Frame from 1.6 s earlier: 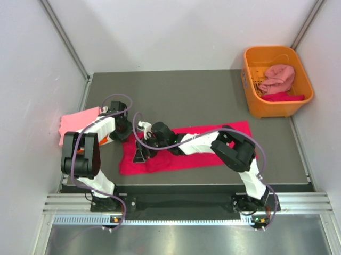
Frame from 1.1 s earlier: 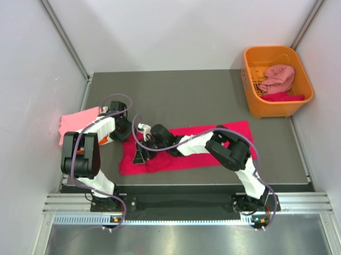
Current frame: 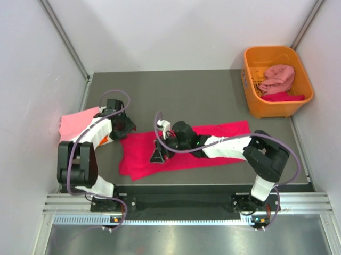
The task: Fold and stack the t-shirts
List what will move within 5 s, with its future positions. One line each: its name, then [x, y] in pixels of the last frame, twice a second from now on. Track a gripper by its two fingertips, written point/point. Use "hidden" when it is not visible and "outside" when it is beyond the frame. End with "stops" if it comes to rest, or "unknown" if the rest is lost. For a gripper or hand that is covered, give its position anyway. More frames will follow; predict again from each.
crimson t-shirt: [186, 149] [186, 149] [186, 149] [186, 149] [186, 149] [193, 142] [206, 133] [211, 130] [211, 130] [212, 126] [203, 116]
robot's left gripper: [127, 137]/[135, 130] [126, 135]/[135, 128] [128, 139]/[137, 132] [128, 141]/[136, 133] [126, 141]/[135, 134] [126, 142]/[135, 134] [127, 142]/[136, 135] [145, 143]/[154, 137] [155, 138]/[157, 135] [158, 115]/[158, 115] [152, 85]/[152, 85]
robot's right gripper: [150, 161]/[156, 156] [166, 137]/[172, 132] [183, 127]/[191, 123] [181, 130]/[188, 127] [182, 133]/[182, 133] [197, 117]/[197, 117] [216, 107]/[224, 110] [205, 112]/[213, 111] [211, 119]/[219, 118] [213, 136]/[220, 136] [207, 146]/[214, 145]

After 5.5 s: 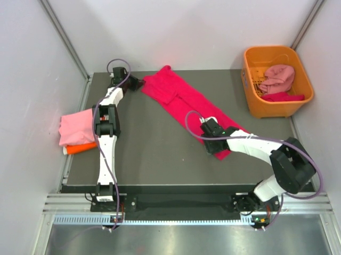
crimson t-shirt: [195, 112] [193, 113] [177, 124] [170, 129] [170, 129] [170, 129] [170, 129] [171, 129] [173, 129] [178, 129] [178, 129]
robot's left gripper: [143, 82]/[143, 82] [144, 82]/[144, 82] [144, 82]/[144, 82] [142, 83]/[146, 73] [135, 90]/[142, 79] [131, 90]/[138, 78] [131, 95]/[139, 84] [136, 98]/[145, 89] [147, 95]/[152, 91] [162, 91]/[168, 86] [144, 109]/[155, 102]
robot's right gripper: [211, 151]/[219, 148] [211, 154]/[211, 154] [143, 177]/[151, 169] [179, 116]/[187, 116] [192, 103]/[199, 105] [189, 111]/[194, 113] [183, 116]/[186, 117] [188, 117]/[188, 117] [191, 118]/[191, 118] [199, 118]/[202, 121] [201, 132]/[208, 134]

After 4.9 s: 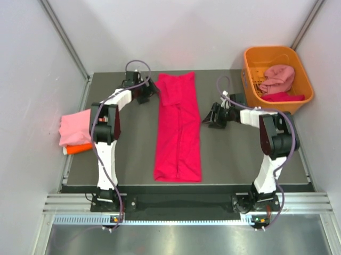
crimson t-shirt: [178, 129] [178, 129] [178, 129] [178, 129] [178, 130] [178, 130] [178, 130] [178, 130] [180, 129] [179, 120] [179, 112]
robot's left gripper: [150, 100]/[160, 93] [144, 140]/[157, 136] [145, 169]/[157, 165] [153, 178]/[161, 175] [153, 179]/[162, 176] [153, 179]/[158, 177] [154, 178]/[158, 176] [157, 179]/[157, 179] [157, 172]/[157, 172] [156, 154]/[156, 154] [158, 122]/[158, 122]
robot's right gripper: [202, 123]/[208, 126] [197, 160]/[203, 161] [197, 177]/[199, 177] [201, 179]/[201, 179] [201, 179]/[201, 179] [202, 180]/[202, 180] [201, 180]/[201, 180] [201, 180]/[201, 180] [204, 178]/[204, 178] [205, 152]/[205, 152] [200, 119]/[200, 119]

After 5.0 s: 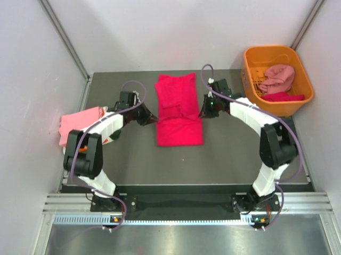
crimson t-shirt: [178, 111] [178, 108] [178, 107] [178, 107] [178, 107] [178, 107] [178, 107] [178, 107] [178, 107] [177, 111] [178, 124]
robot's left gripper: [158, 120]/[158, 120] [161, 111]/[161, 111] [159, 106]/[161, 104] [147, 115]/[156, 108] [151, 137]/[158, 132] [152, 137]/[159, 132] [155, 137]/[161, 134] [157, 137]/[162, 134] [161, 138]/[162, 137] [161, 141]/[161, 141] [159, 152]/[159, 152]
robot's right gripper: [200, 117]/[200, 117] [200, 109]/[200, 109] [195, 102]/[202, 103] [203, 114]/[210, 115] [200, 139]/[206, 140] [198, 137]/[200, 137] [199, 137]/[199, 137] [199, 137]/[199, 137] [199, 137]/[199, 137] [200, 140]/[200, 140] [203, 153]/[203, 153]

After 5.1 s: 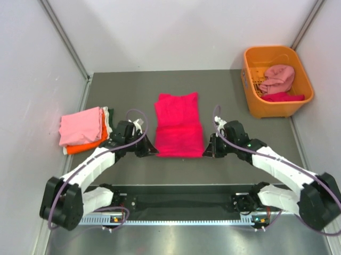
crimson t-shirt: [178, 126] [180, 127] [180, 125] [179, 119] [178, 116] stops
stack of folded t-shirts: [88, 130] [88, 130] [88, 130] [88, 130] [88, 130] [88, 130] [88, 130] [88, 130] [88, 130] [92, 129] [117, 127]
robot's left gripper: [158, 152]/[158, 152] [159, 142]/[159, 142] [160, 122]/[160, 122] [160, 102]/[160, 102] [151, 105]/[161, 96] [128, 113]/[140, 108] [111, 125]/[120, 123] [109, 130]/[117, 130] [107, 131]/[112, 131] [111, 132]/[111, 132] [140, 128]/[140, 128]
robot's right gripper: [203, 154]/[203, 154] [210, 141]/[210, 141] [207, 119]/[207, 119] [200, 99]/[200, 99] [197, 103]/[209, 104] [203, 115]/[211, 117] [202, 114]/[210, 115] [203, 116]/[212, 117] stops

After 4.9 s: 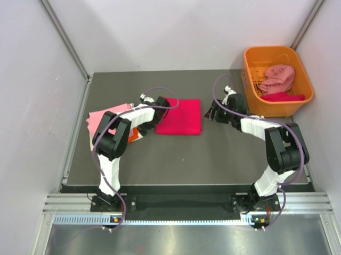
crimson t-shirt: [178, 116] [178, 116] [178, 116] [178, 116] [178, 116] [178, 116] [178, 116] [178, 117] [179, 124] [165, 127] [136, 125]
robot's left gripper: [138, 128]/[138, 128] [140, 116]/[152, 113] [146, 116]/[159, 112] [152, 112]/[164, 107] [154, 107]/[163, 102] [155, 106]/[164, 101] [158, 105]/[165, 101] [166, 104]/[166, 104] [163, 114]/[163, 114] [149, 112]/[149, 112] [109, 116]/[109, 116]
robot's right gripper: [206, 116]/[214, 118] [205, 116]/[215, 118] [199, 112]/[210, 115] [195, 108]/[204, 112] [195, 105]/[199, 108] [197, 108]/[197, 108] [197, 108]/[197, 108] [197, 108]/[197, 108] [199, 113]/[199, 113] [190, 118]/[190, 118] [156, 112]/[156, 112]

